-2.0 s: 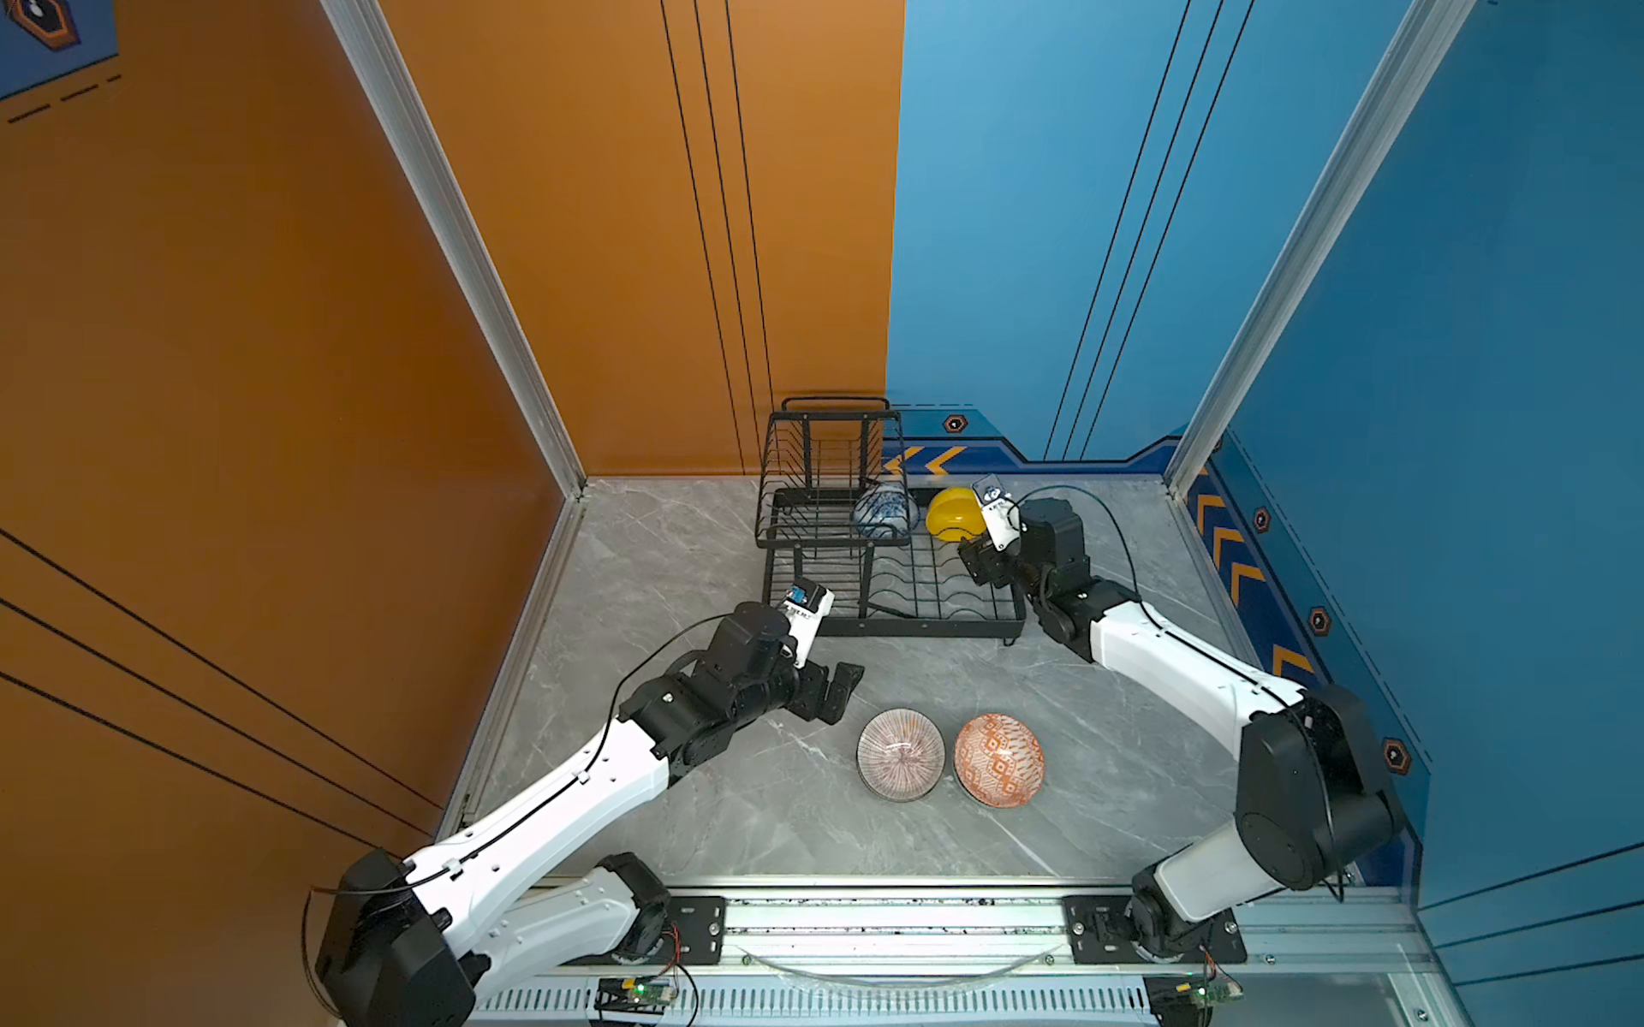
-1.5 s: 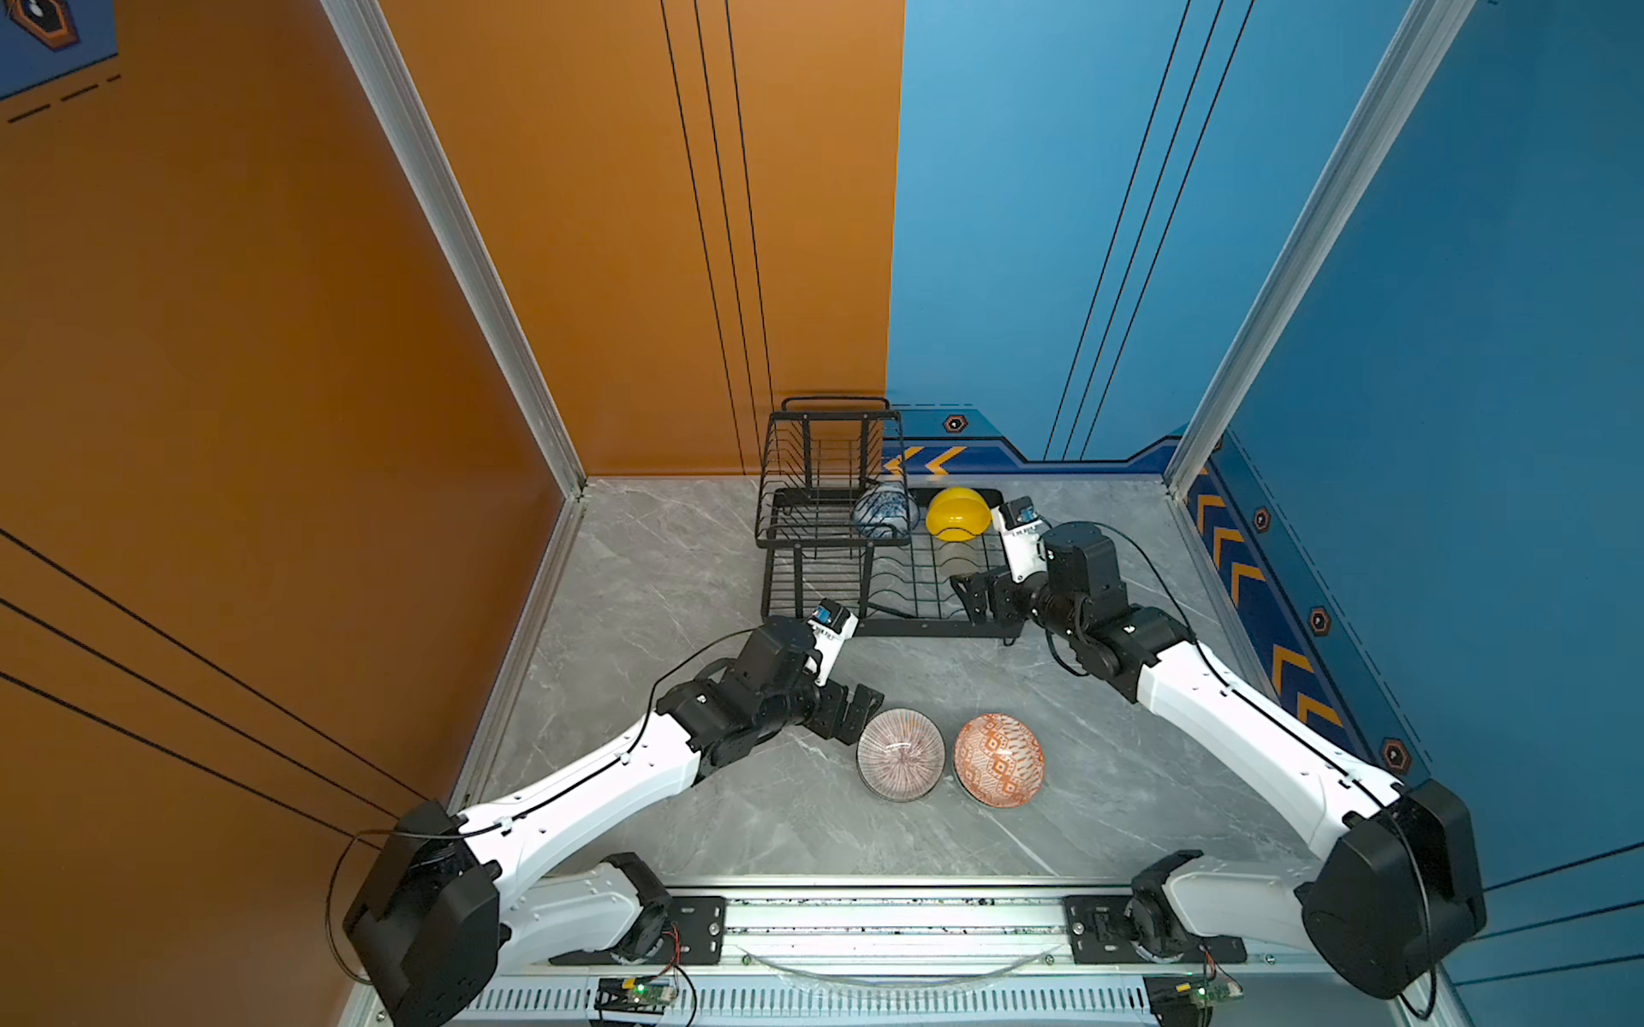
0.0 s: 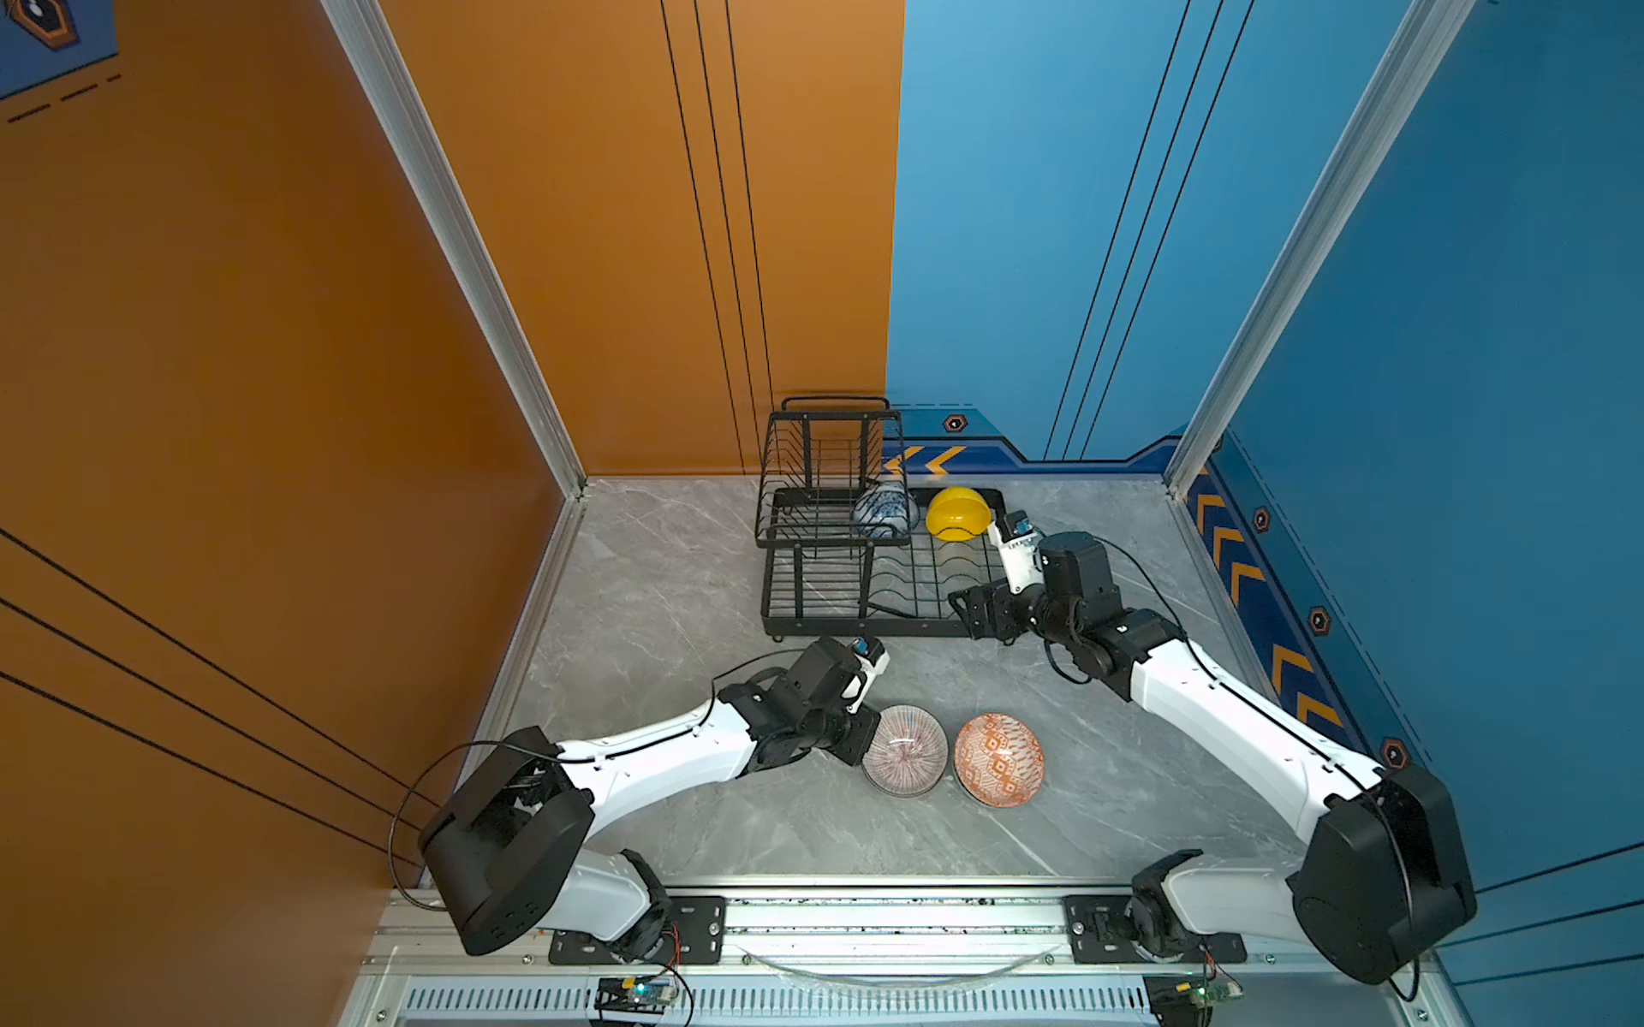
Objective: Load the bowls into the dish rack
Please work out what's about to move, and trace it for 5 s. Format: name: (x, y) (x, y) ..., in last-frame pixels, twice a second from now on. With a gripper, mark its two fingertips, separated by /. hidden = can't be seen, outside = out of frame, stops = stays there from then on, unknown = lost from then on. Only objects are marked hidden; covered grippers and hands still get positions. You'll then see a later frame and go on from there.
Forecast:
pink striped bowl: (904, 750) (895, 751) (889, 750) (889, 750) (889, 750) (889, 750) (884, 732) (888, 693) (892, 655) (896, 616) (902, 615)
robot's left gripper: (873, 726)/(877, 728) (862, 728)/(865, 730) (857, 716)/(865, 722) (850, 716)/(869, 728) (856, 727)/(864, 732) (856, 727)/(860, 730) (852, 708)/(856, 711) (854, 673)/(859, 675) (852, 614)/(856, 616) (861, 598)/(865, 600) (866, 599)/(871, 600)
robot's right gripper: (954, 597)/(1012, 577) (954, 604)/(1011, 584) (956, 608)/(1013, 587) (961, 608)/(1018, 589) (961, 609)/(1018, 590) (962, 610)/(1018, 591) (963, 609)/(1019, 590) (967, 603)/(1022, 582) (935, 595)/(985, 573) (915, 610)/(950, 595) (922, 604)/(933, 600)

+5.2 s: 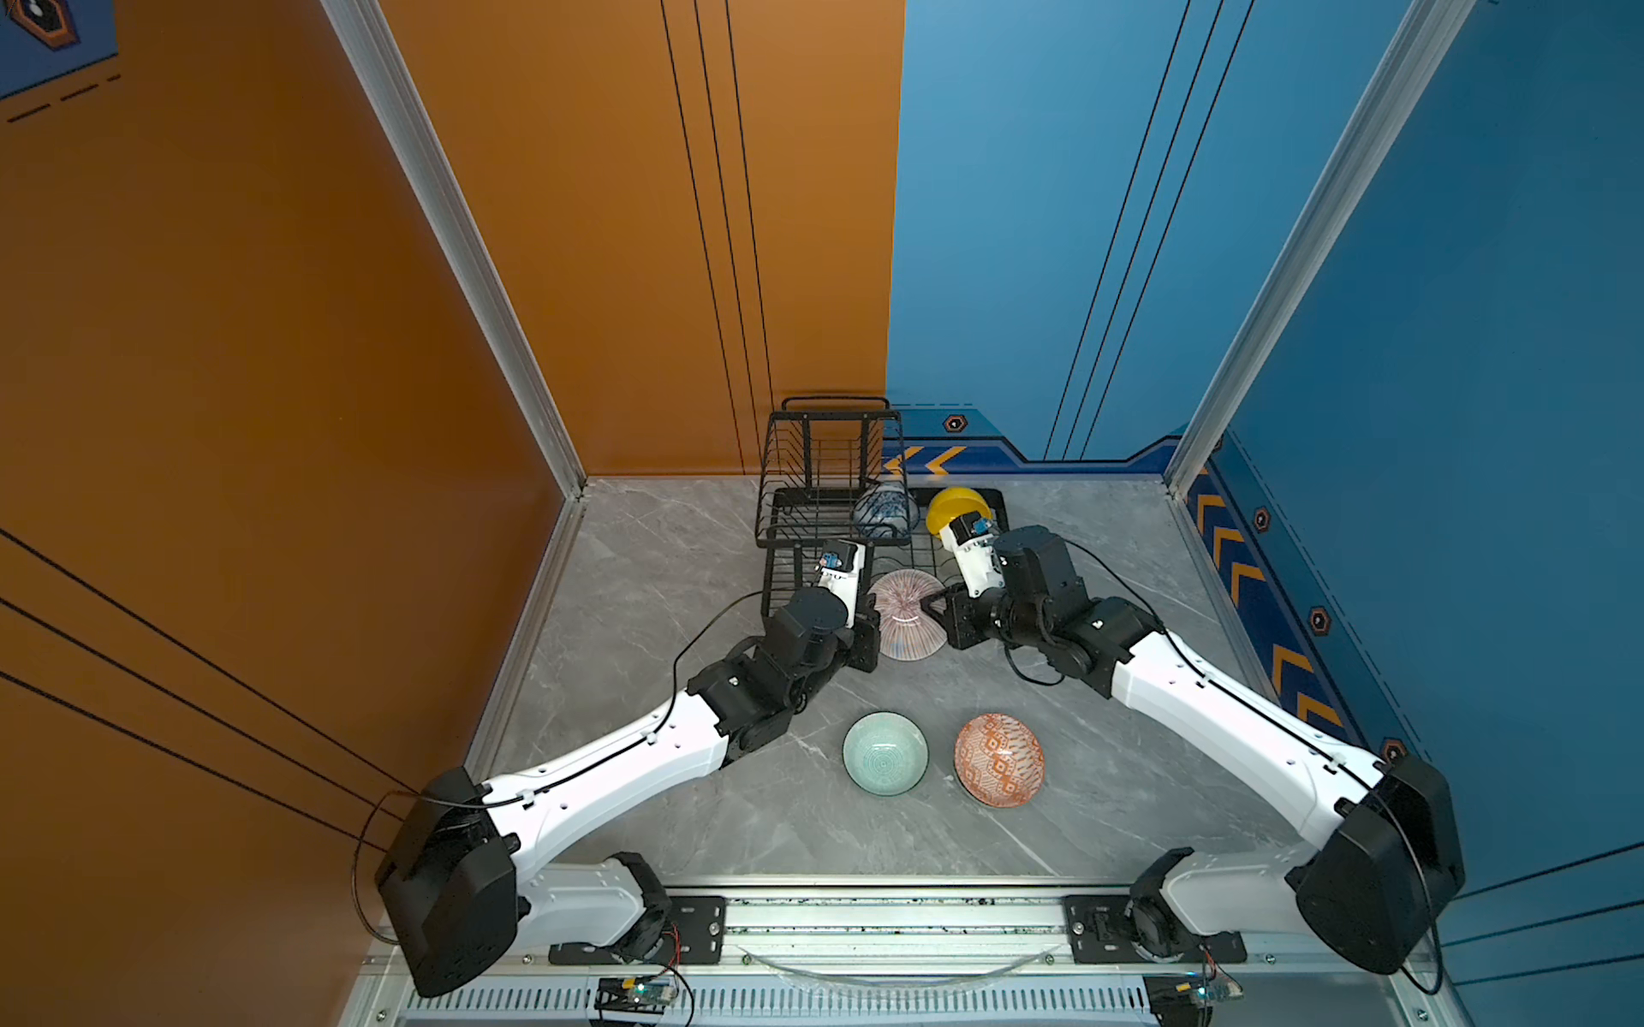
pink striped bowl: (904, 614) (917, 619) (938, 629) (949, 634) (953, 607) (953, 575) (947, 554) (938, 541) (928, 540) (917, 539) (902, 537)
robot's left gripper: (870, 597)/(874, 598) (867, 602)/(895, 612) (833, 606)/(895, 639) (814, 623)/(875, 655) (815, 628)/(874, 659) (813, 628)/(873, 659) (806, 626)/(866, 656) (802, 626)/(862, 656) (801, 626)/(861, 655) (798, 632)/(857, 660) (789, 636)/(849, 663)
robot's right gripper: (926, 602)/(934, 600) (936, 601)/(942, 599) (961, 607)/(965, 605) (971, 601)/(974, 597) (968, 574)/(971, 570) (952, 549)/(953, 545) (949, 532)/(950, 528) (945, 517)/(945, 514) (932, 516)/(933, 513) (921, 515)/(922, 512) (906, 508)/(906, 505)

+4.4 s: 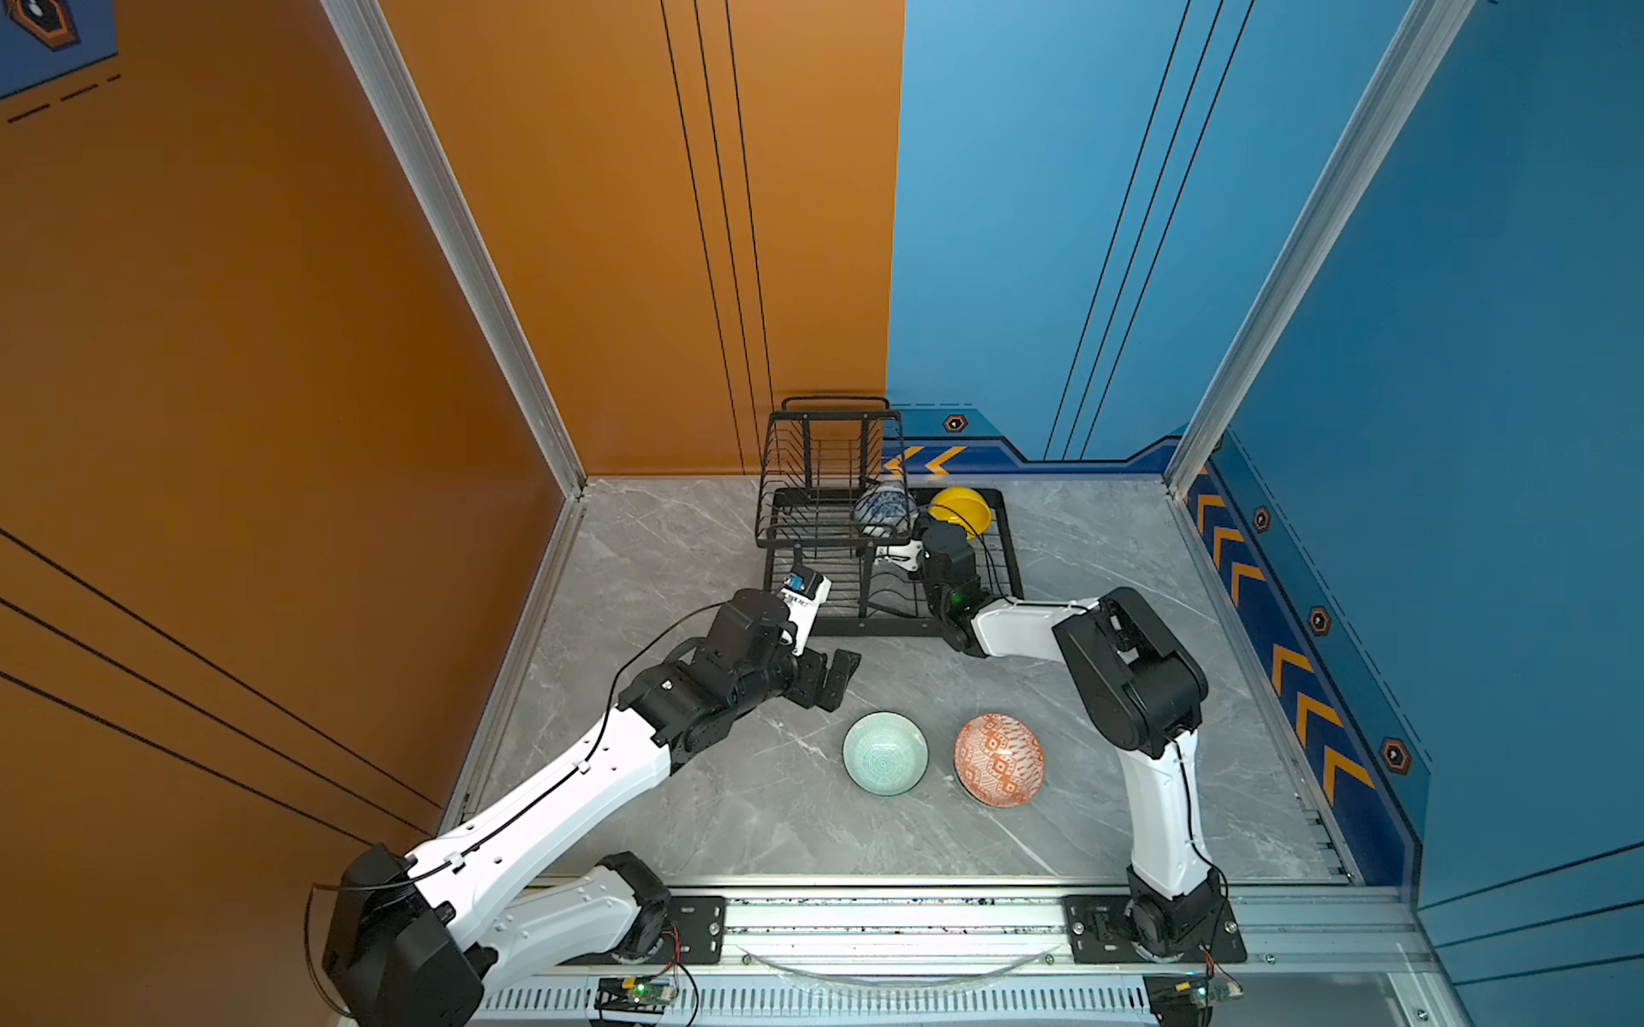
robot's right gripper: (923, 516)/(924, 513) (908, 510)/(908, 507) (899, 506)/(900, 504) (895, 514)/(896, 511) (889, 520)/(890, 517) (889, 521)/(891, 513) (888, 535)/(897, 511) (895, 542)/(910, 499) (916, 543)/(930, 501) (939, 548)/(961, 507) (967, 551)/(1012, 516)

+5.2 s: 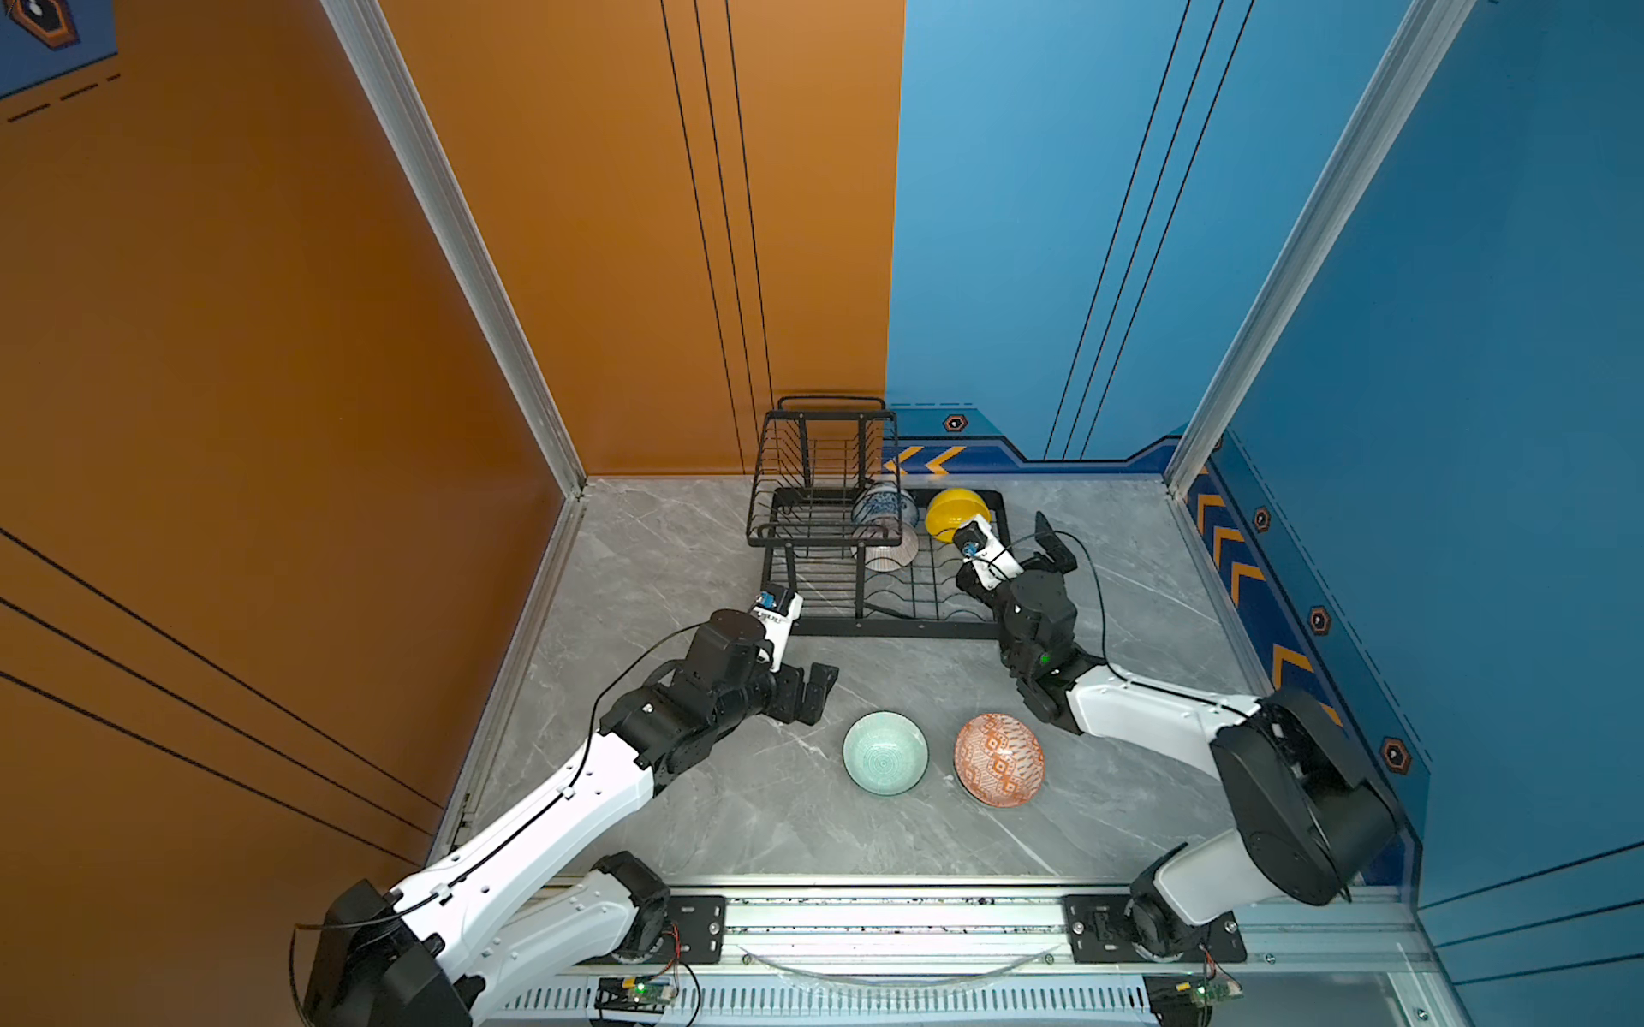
pale green bowl: (886, 752) (886, 752) (886, 752) (886, 752) (886, 752) (885, 752) (881, 731) (880, 688) (891, 664) (902, 639) (910, 632)
robot's left gripper: (776, 652)/(835, 674) (779, 658)/(838, 678) (799, 687)/(856, 704) (821, 712)/(876, 729) (838, 733)/(873, 743) (858, 744)/(868, 746) (849, 739)/(854, 741) (845, 652)/(851, 654) (860, 614)/(866, 616) (873, 610)/(879, 612) (881, 610)/(886, 613)
robot's right gripper: (980, 546)/(1039, 516) (994, 570)/(1063, 556) (961, 592)/(1021, 583) (952, 597)/(1012, 587) (953, 598)/(1013, 588) (954, 601)/(1014, 591) (957, 609)/(1016, 599) (955, 616)/(1011, 600) (933, 633)/(984, 606) (919, 624)/(956, 610) (923, 622)/(931, 619)

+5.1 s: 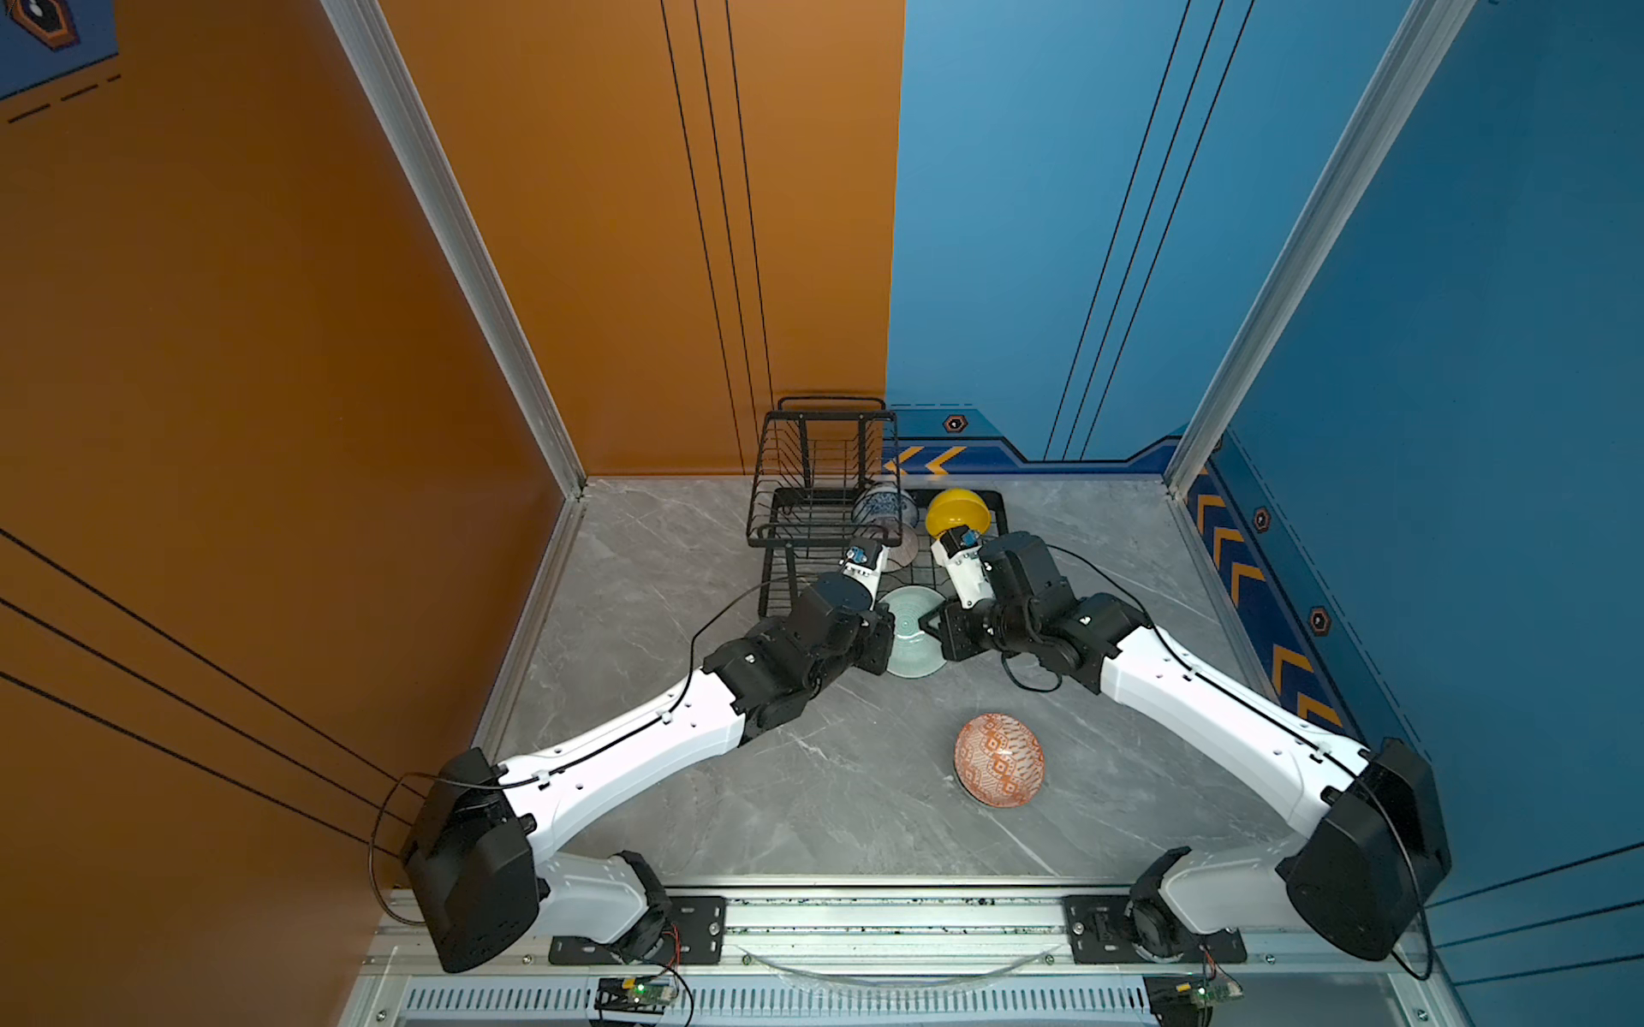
pale green bowl: (912, 632) (913, 632) (927, 620) (958, 599) (968, 575) (963, 560) (961, 544) stops
robot's left gripper: (882, 607)/(888, 610) (876, 608)/(907, 622) (860, 609)/(920, 645) (839, 600)/(899, 632) stops
robot's right gripper: (928, 620)/(932, 619) (930, 620)/(935, 619) (943, 609)/(948, 608) (983, 577)/(988, 575) (994, 549)/(998, 545) (983, 534)/(986, 529) (976, 519)/(979, 514) (976, 509)/(978, 505) (976, 502)/(977, 497) (974, 509)/(976, 506) (969, 514)/(970, 510)

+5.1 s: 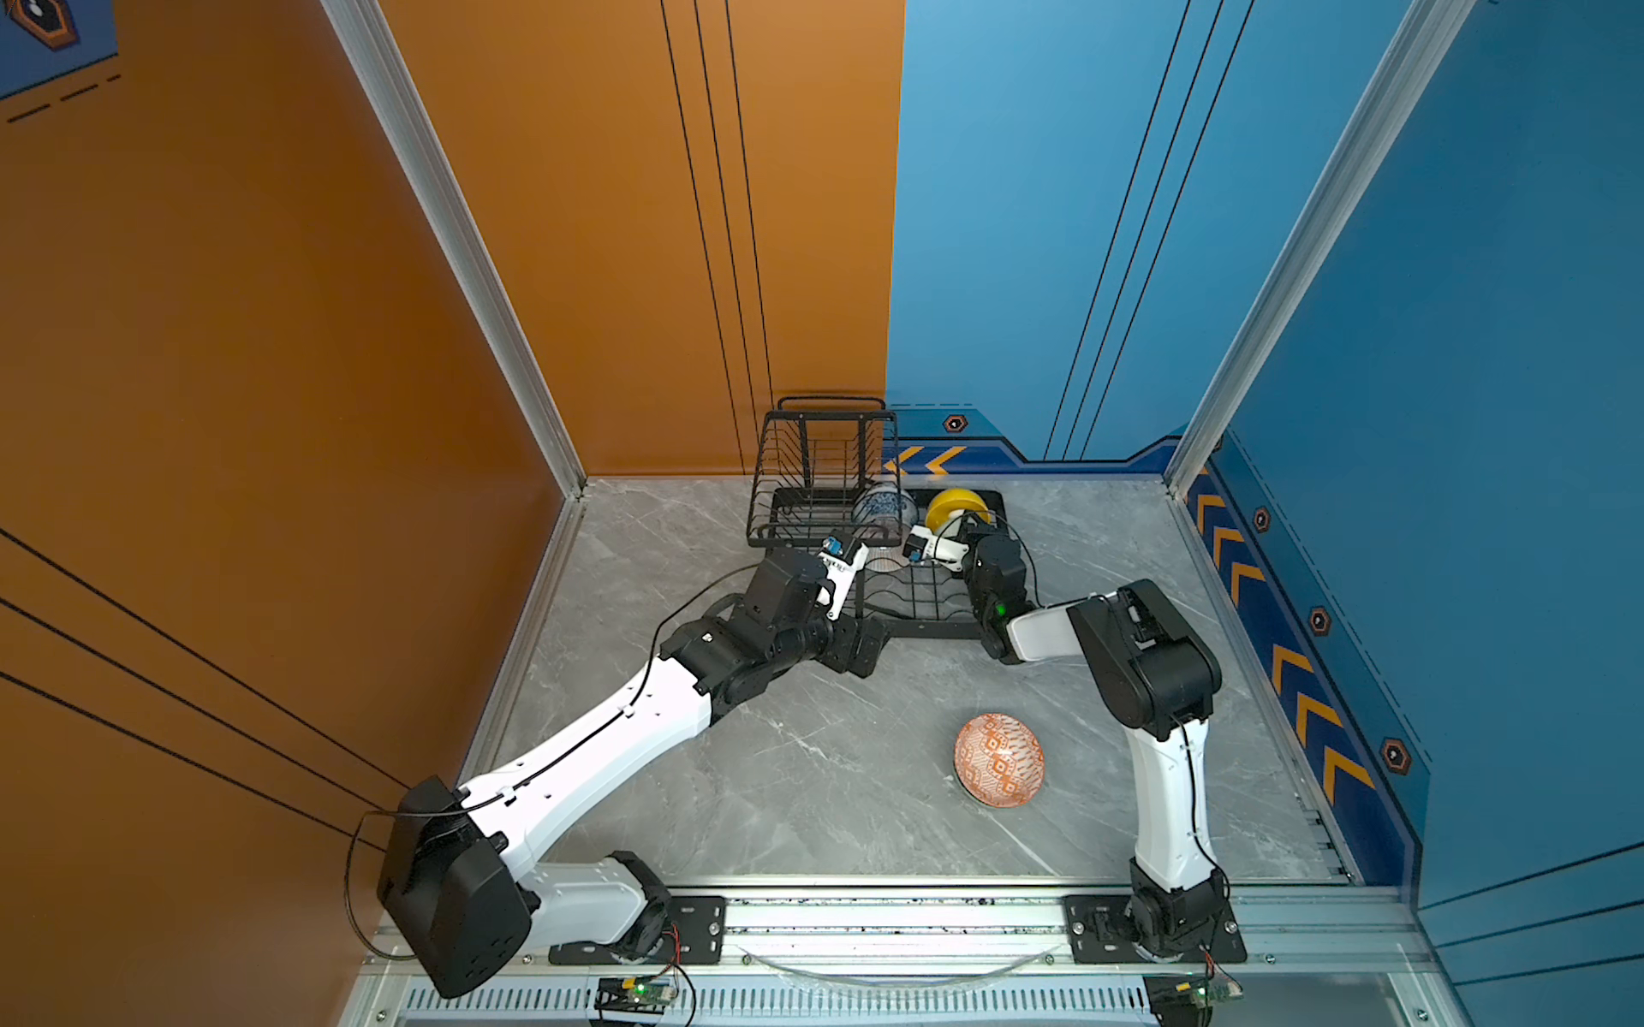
robot's left gripper: (832, 600)/(891, 630) (831, 599)/(889, 629) (829, 599)/(889, 628) (829, 599)/(888, 629) (822, 602)/(881, 631) (815, 616)/(874, 645) (829, 639)/(887, 668) (876, 671)/(931, 701) (930, 700)/(968, 725) (958, 719)/(978, 735) (968, 732)/(973, 736)
robot's right gripper: (969, 515)/(970, 511) (964, 520)/(965, 516) (962, 528)/(965, 516) (959, 539)/(966, 512) (961, 545)/(983, 495) (963, 544)/(1012, 500) (964, 584)/(1025, 553) (974, 601)/(1033, 579) (974, 603)/(1032, 583) (980, 610)/(1039, 591) (983, 613)/(1041, 595)

